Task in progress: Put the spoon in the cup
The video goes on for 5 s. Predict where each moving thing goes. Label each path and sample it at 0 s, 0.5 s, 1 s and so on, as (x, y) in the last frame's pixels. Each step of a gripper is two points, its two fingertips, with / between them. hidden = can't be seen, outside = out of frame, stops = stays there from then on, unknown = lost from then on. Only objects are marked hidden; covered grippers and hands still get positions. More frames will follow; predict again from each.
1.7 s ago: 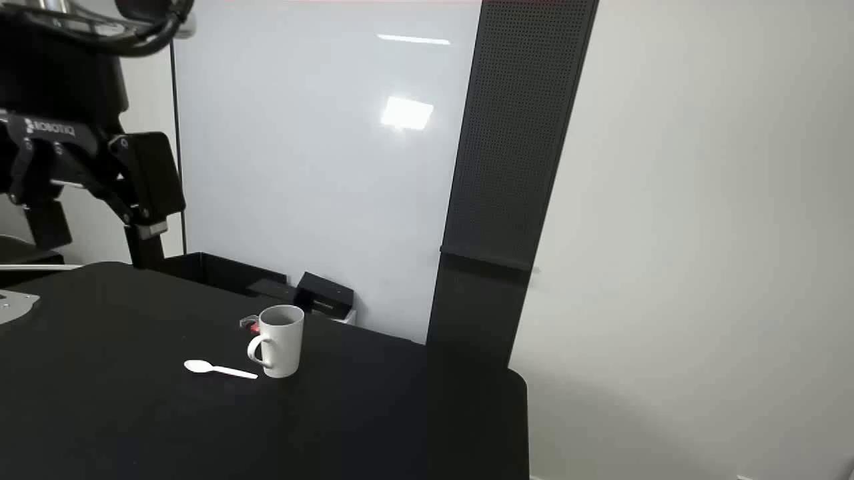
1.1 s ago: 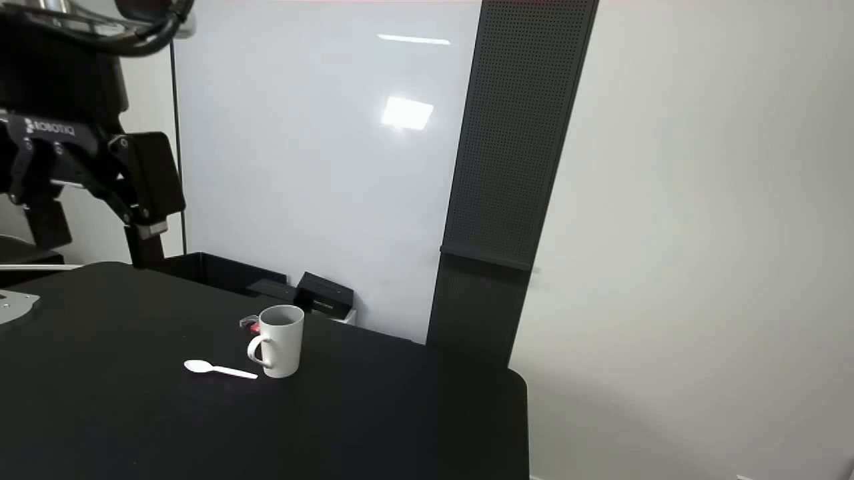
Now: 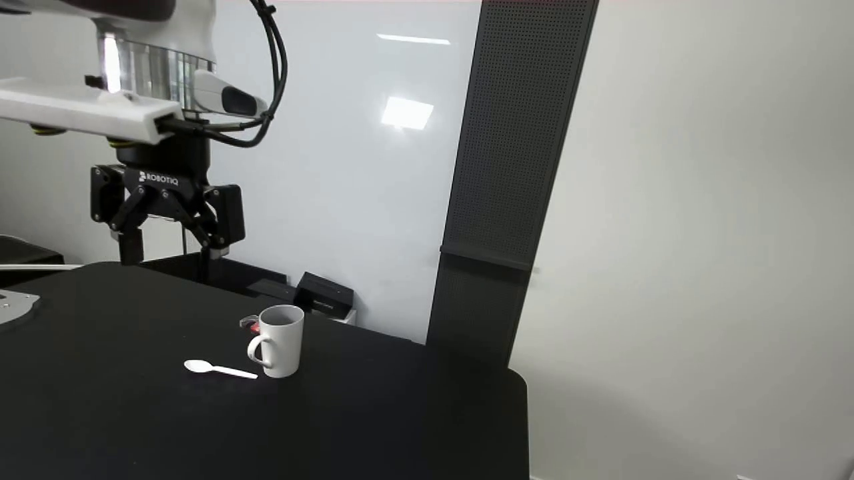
gripper: (210, 277)/(137, 263) (243, 267)/(179, 256) (273, 243)/(210, 245) (274, 227)/(215, 238) (252, 217)/(203, 234) (250, 219)/(200, 236) (250, 219)/(201, 236) (250, 222)/(201, 239) (253, 229)/(212, 246) (253, 235)/(223, 254) (255, 249)/(229, 268)

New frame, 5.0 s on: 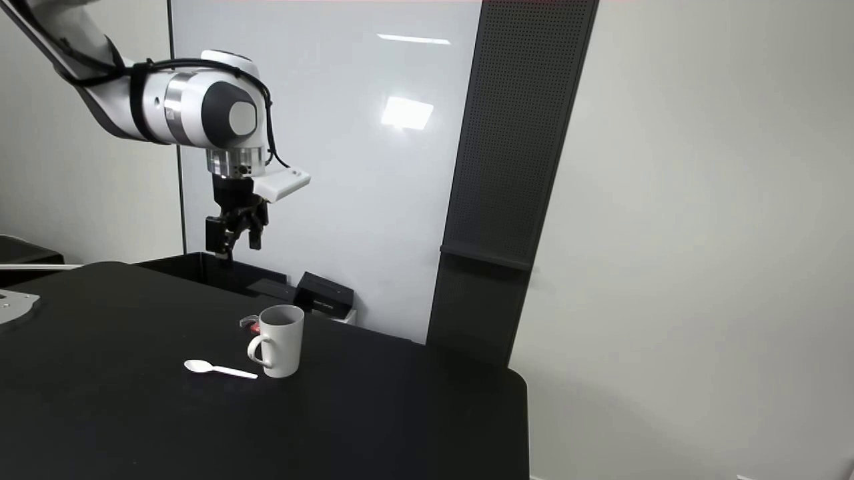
gripper: (255, 249)/(229, 268) (251, 276)/(226, 296) (244, 292)/(220, 312) (234, 297)/(208, 318) (225, 308)/(198, 331) (222, 313)/(195, 336) (221, 315)/(195, 339) (219, 330)/(197, 357) (228, 337)/(208, 365) (233, 339)/(213, 366) (231, 346)/(211, 374)

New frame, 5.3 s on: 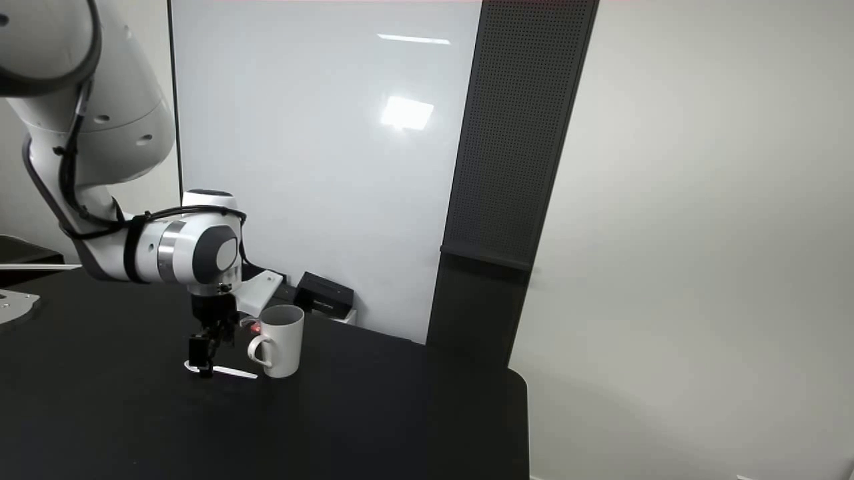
white plastic spoon: (220, 369) (220, 369) (220, 369) (220, 369) (219, 370) (222, 368) (221, 360) (210, 347) (213, 327) (220, 309) (228, 292)
gripper: (228, 348)/(208, 376) (226, 351)/(206, 379) (225, 355)/(205, 383) (221, 364)/(208, 382) (218, 371)/(215, 376) (221, 368)/(218, 372) (221, 361)/(218, 364) (208, 349)/(205, 352) (213, 327)/(210, 331) (219, 307)/(215, 310) (228, 287)/(224, 290)

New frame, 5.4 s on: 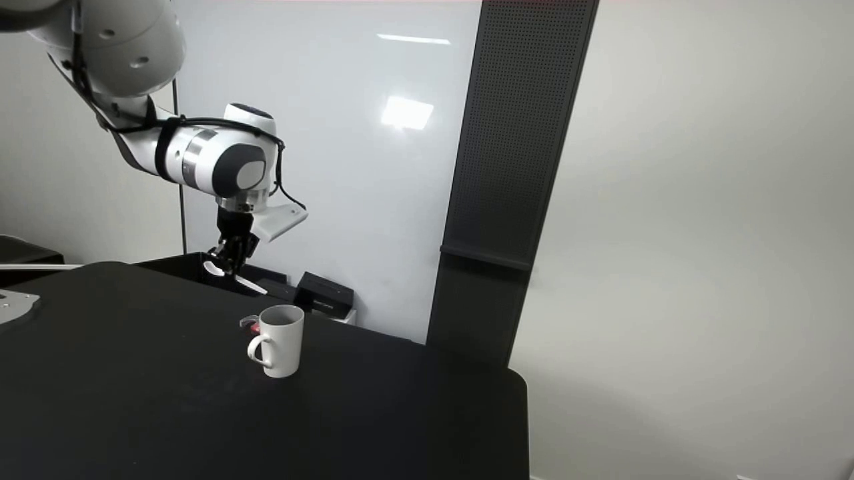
white plastic spoon: (233, 277) (239, 274) (239, 273) (241, 275) (246, 278) (251, 282) (259, 294) (264, 307) (275, 345) stops
gripper: (235, 278)/(231, 281) (239, 272)/(234, 275) (237, 271)/(232, 273) (241, 275)/(236, 277) (248, 279)/(243, 281) (251, 282)/(246, 284) (259, 293)/(254, 296) (266, 308)/(261, 310) (273, 312)/(255, 322) (280, 301)/(247, 321) (277, 277)/(249, 302)

